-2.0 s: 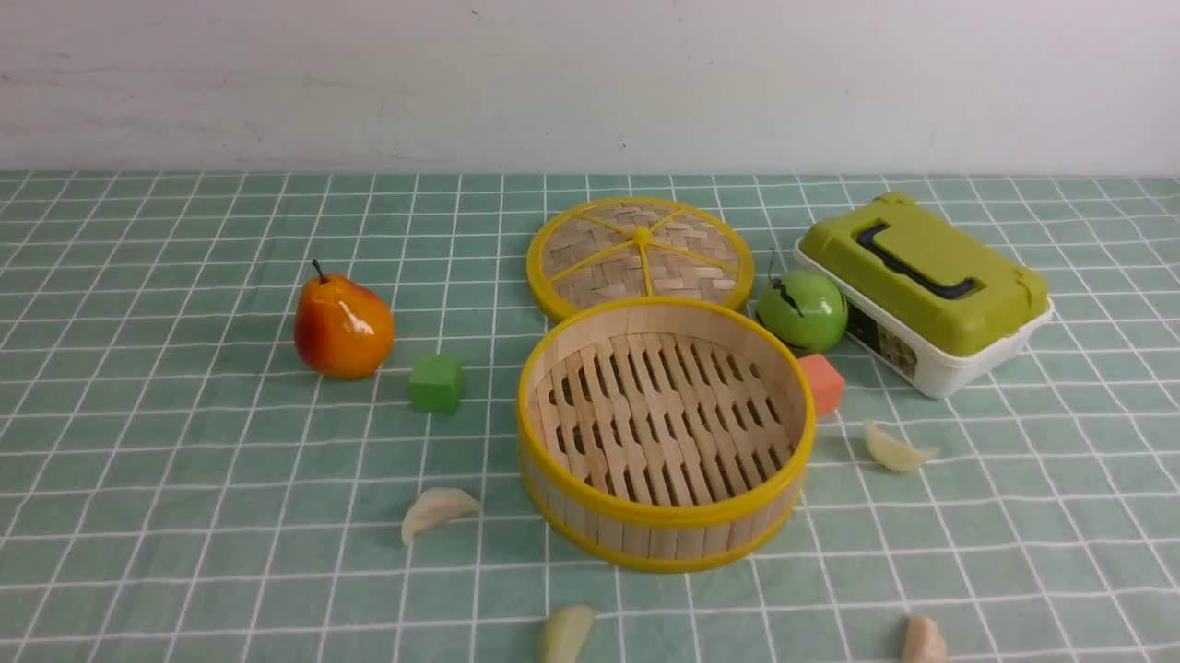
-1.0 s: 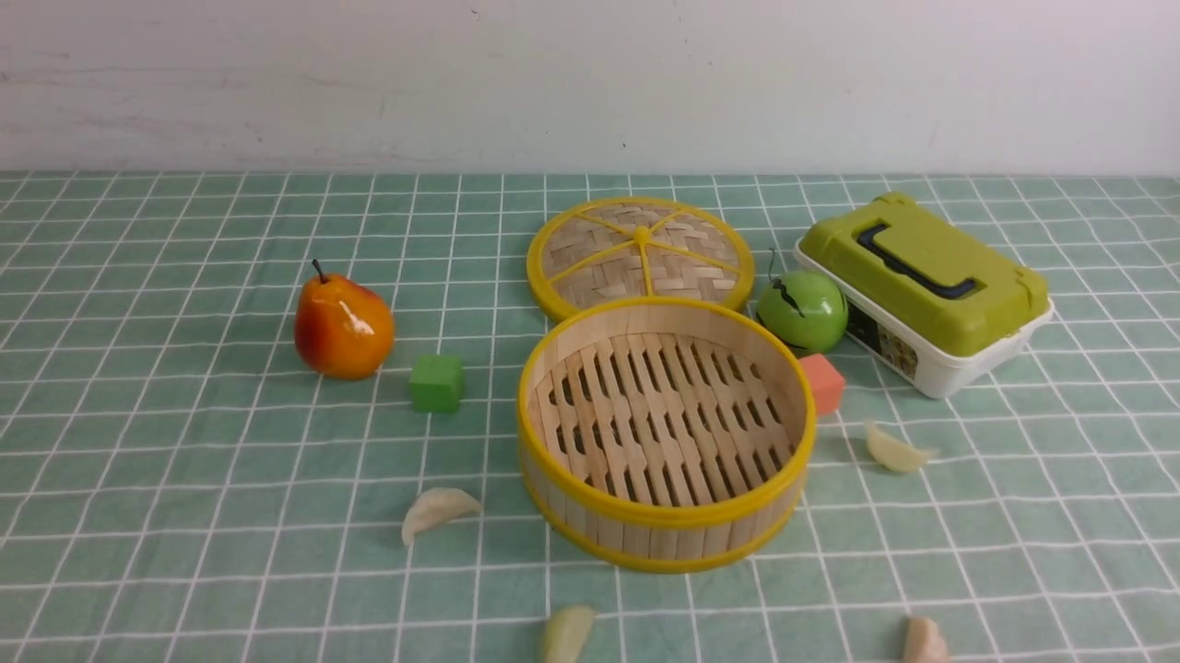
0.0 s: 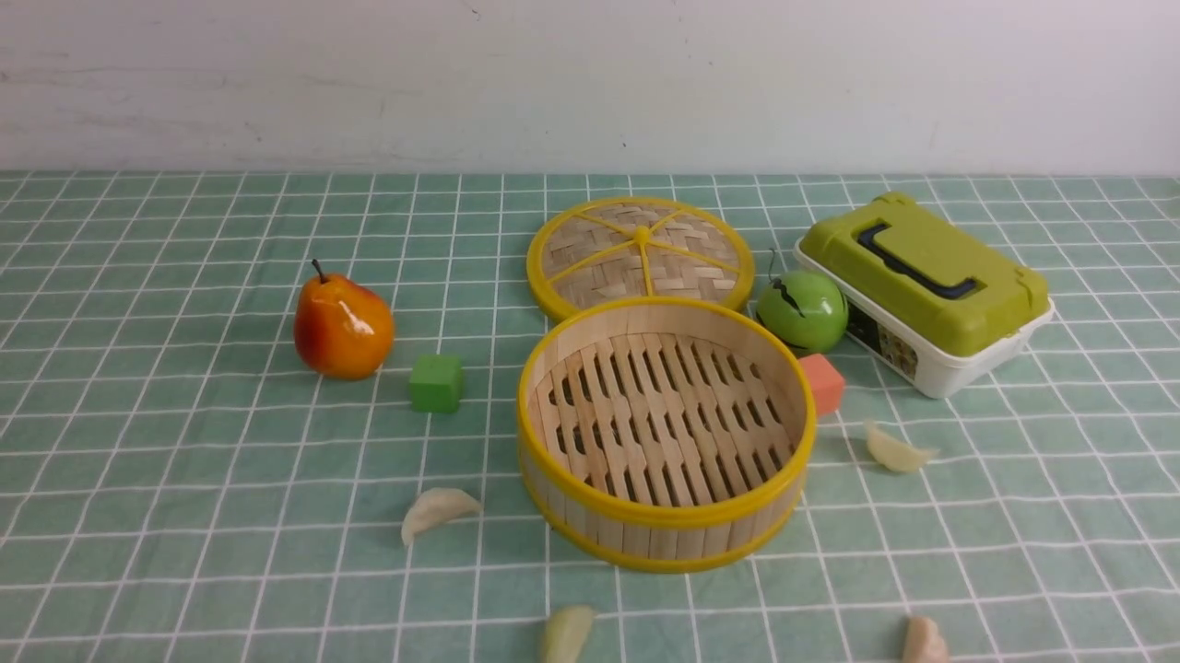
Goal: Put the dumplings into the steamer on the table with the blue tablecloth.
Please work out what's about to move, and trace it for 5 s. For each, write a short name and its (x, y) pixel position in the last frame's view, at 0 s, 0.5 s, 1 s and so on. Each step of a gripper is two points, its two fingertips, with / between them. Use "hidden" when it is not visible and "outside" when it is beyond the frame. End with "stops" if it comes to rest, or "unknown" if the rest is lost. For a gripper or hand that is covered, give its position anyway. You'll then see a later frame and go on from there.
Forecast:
white dumpling: (439, 512) (439, 512) (439, 512) (439, 512) (439, 512) (439, 512) (433, 519) (644, 390) (695, 391) stops
robot's left gripper: outside (88, 657)/(68, 623) (57, 578)/(53, 559) (178, 533)/(178, 533) (349, 504)/(354, 506) (413, 461)/(476, 498) (430, 499)/(448, 509) (648, 324)/(673, 330) (683, 384)/(712, 386) (673, 259)/(754, 262) (507, 435)/(593, 468)
robot's right gripper: outside outside outside (1111, 599)/(1111, 599) (1026, 626)/(1027, 625) (1023, 611)/(1024, 610) (1022, 611)/(1025, 609) (1034, 656)/(1038, 653) outside outside/(1113, 658) (1100, 661)/(1108, 653)

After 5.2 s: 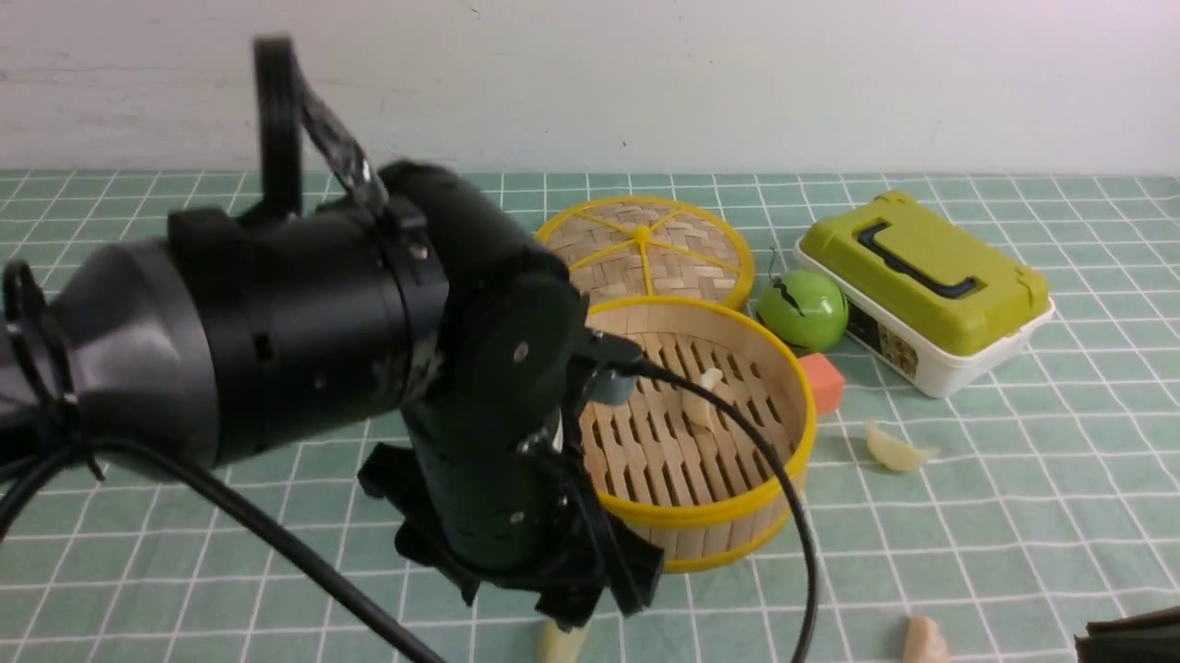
pale green dumpling: (566, 635) hidden hidden (601, 379) (603, 394) (608, 396) (608, 396) (608, 396) (608, 396) hidden hidden
pinkish dumpling: (924, 643) (924, 643) (924, 643) (924, 643) (924, 643) (924, 643) (896, 614) (825, 541) (755, 469) (699, 443) (655, 448)
robot's left gripper: (480, 570)/(564, 604) (548, 640)/(612, 661) (574, 561)/(620, 575) (581, 343)/(614, 346) (574, 391)/(632, 400) (506, 216)/(528, 222) (328, 387)/(328, 387) (167, 593)/(167, 593) (79, 599)/(79, 599) (64, 620)/(65, 620) (55, 620)/(55, 620)
robot's right gripper: (1092, 661)/(1102, 653) (1097, 661)/(1109, 650) (1099, 661)/(1113, 649) outside/(1102, 654) outside/(1110, 661) (1103, 655)/(1128, 646) (926, 637)/(1001, 619) (892, 659)/(952, 649) (826, 482)/(856, 469) (640, 424)/(665, 409) (634, 450)/(683, 419)

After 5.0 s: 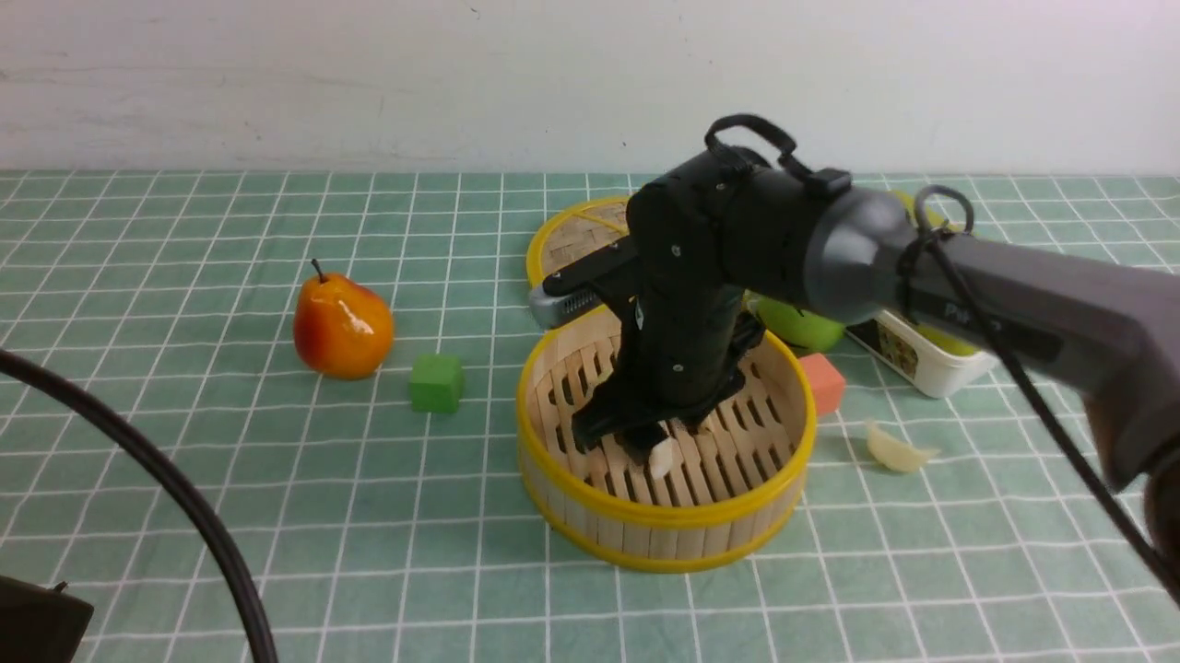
pale yellow dumpling: (898, 449) (898, 449) (898, 449) (833, 448) (769, 446) (704, 444) (688, 462) stops
robot's left gripper: (55, 620)/(55, 620) (53, 621)/(55, 622) (57, 624)/(61, 625) (57, 625)/(64, 627) (50, 615)/(58, 617) (38, 614)/(48, 617) outside outside outside stops
robot's right gripper: (634, 450)/(683, 419) (886, 421)/(938, 389) (864, 447)/(908, 417) (872, 401)/(894, 388) (657, 397)/(680, 385) (684, 432)/(721, 412) (760, 338)/(776, 330) (1022, 311)/(1022, 311) (1149, 329)/(1150, 329) (1142, 361)/(1145, 359) outside

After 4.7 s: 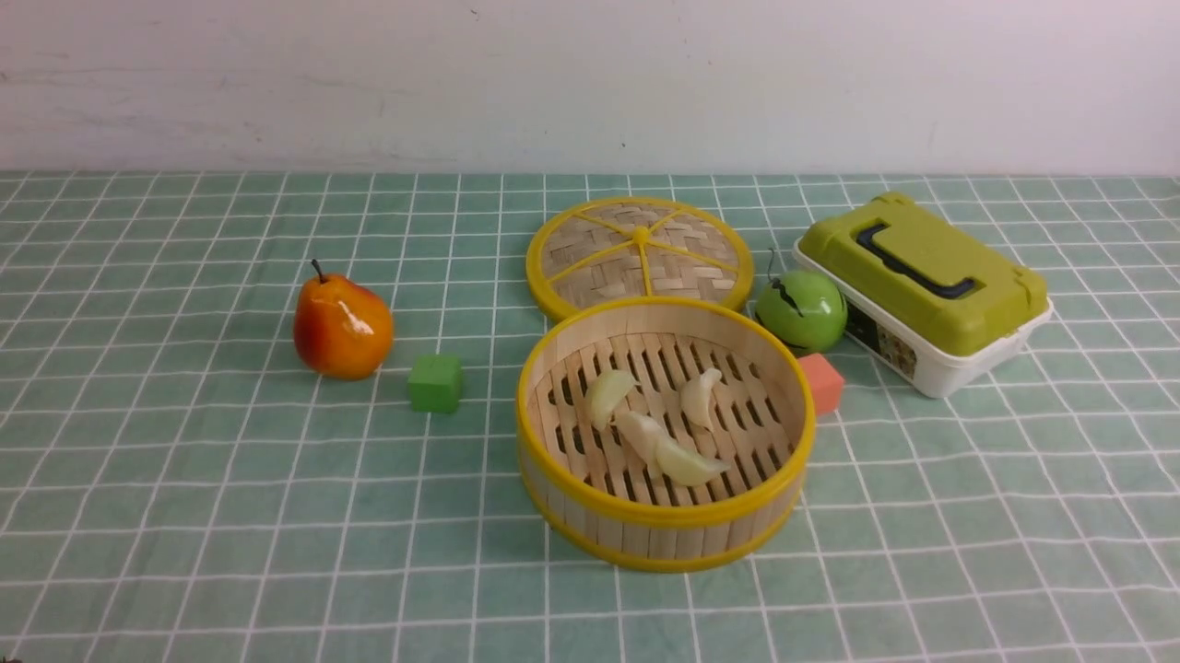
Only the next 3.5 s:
robot's left gripper: outside outside outside outside (32, 644)/(42, 646) outside outside outside

